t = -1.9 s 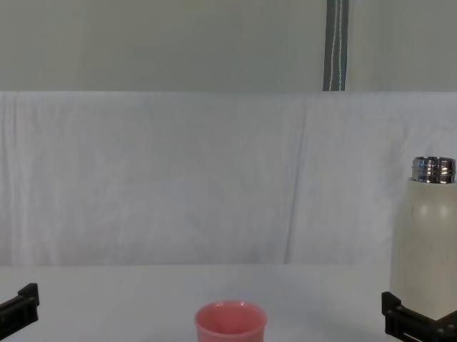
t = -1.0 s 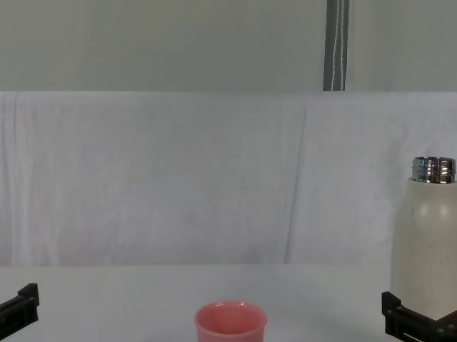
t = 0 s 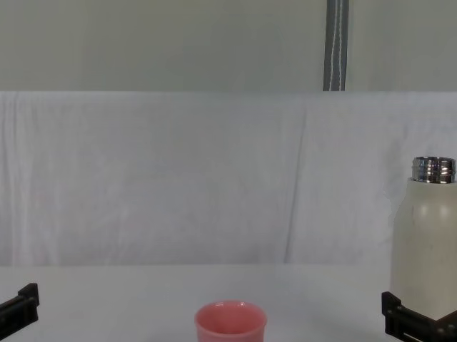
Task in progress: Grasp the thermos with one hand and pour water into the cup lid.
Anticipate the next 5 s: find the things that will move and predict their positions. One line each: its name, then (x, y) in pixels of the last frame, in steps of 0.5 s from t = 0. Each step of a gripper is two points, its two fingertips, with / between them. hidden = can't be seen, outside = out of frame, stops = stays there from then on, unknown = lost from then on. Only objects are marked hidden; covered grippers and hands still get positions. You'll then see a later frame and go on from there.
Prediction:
robot's right gripper: (384, 292)/outside (393, 278)/outside (394, 269)/outside (403, 266)/outside (412, 264)/outside (407, 263)/outside (400, 257)/outside (392, 251)/(455, 248) (390, 251)/(452, 249) (386, 252)/(447, 249) (388, 252)/(446, 249)

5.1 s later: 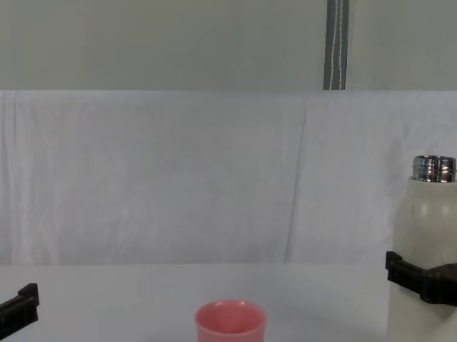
cream thermos bottle: (430, 271) (434, 265) (436, 225) (408, 206) (380, 199) (353, 238) (340, 259) (337, 267) (337, 271) stops
robot's right gripper: (388, 252)/(446, 249) (393, 245)/(451, 243) (393, 214)/(451, 199) (375, 187)/(424, 149) (338, 212)/(376, 159) (314, 256)/(344, 197) (307, 293)/(328, 229) (310, 299)/(326, 234) (313, 301)/(325, 235) stops

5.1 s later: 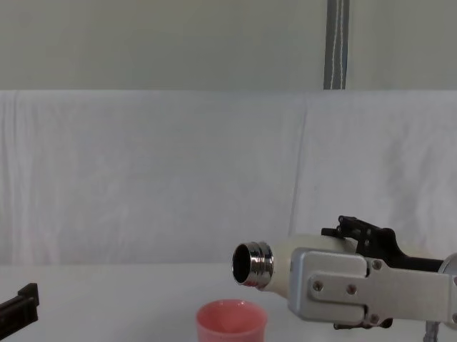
cream thermos bottle: (338, 271) (339, 272) (338, 267) (339, 261) (340, 256) (344, 249) (344, 245) (344, 242) (343, 244) (340, 240) (341, 215)
robot's right gripper: (317, 300)/(323, 233) (320, 300)/(322, 233) (320, 296)/(320, 229) (320, 288)/(319, 222) (322, 284)/(320, 218) (325, 277)/(324, 211) (325, 270)/(325, 205) (325, 268)/(324, 203) (324, 272)/(324, 206) (315, 265)/(326, 200) (307, 235)/(332, 174)

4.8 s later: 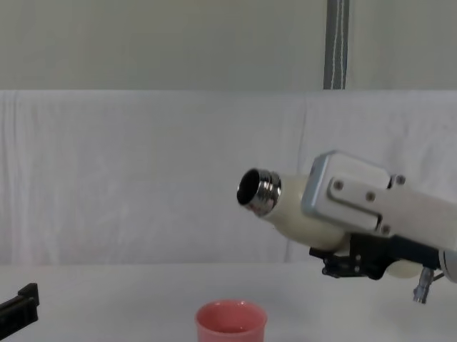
cream thermos bottle: (338, 224) (344, 203) (357, 191) (383, 183) (409, 174) (432, 184) (447, 219) (456, 244) (456, 254) (456, 264) (456, 268)
robot's right gripper: (310, 248)/(331, 185) (307, 223)/(336, 164) (320, 208)/(355, 154) (340, 182)/(388, 143) (368, 164)/(422, 138) (390, 174)/(446, 160) (399, 204)/(455, 195) (417, 231)/outside (418, 240)/outside (414, 250)/outside (414, 252)/outside

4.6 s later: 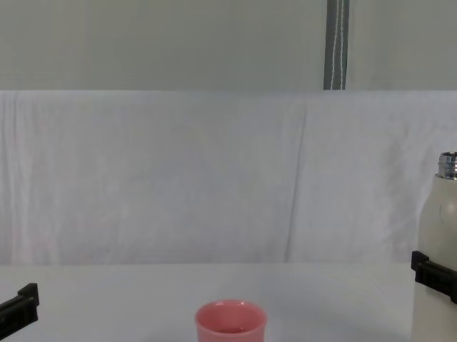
robot's right gripper: (414, 251)/outside (414, 252)/outside (413, 253)/outside (413, 253)/outside (419, 253)/outside (417, 255)/outside (420, 258)/outside (429, 261)/outside (440, 265)/outside (426, 280)/outside (404, 306)/outside

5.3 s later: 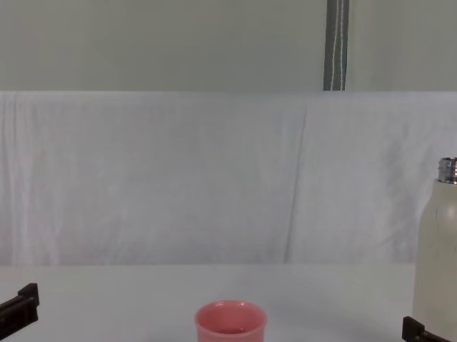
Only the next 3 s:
robot's right gripper: (404, 317)/outside (401, 324)/outside (401, 325)/outside (393, 318)/(456, 306) (384, 318)/(447, 305) (379, 323)/(442, 311) (377, 328)/(440, 316)

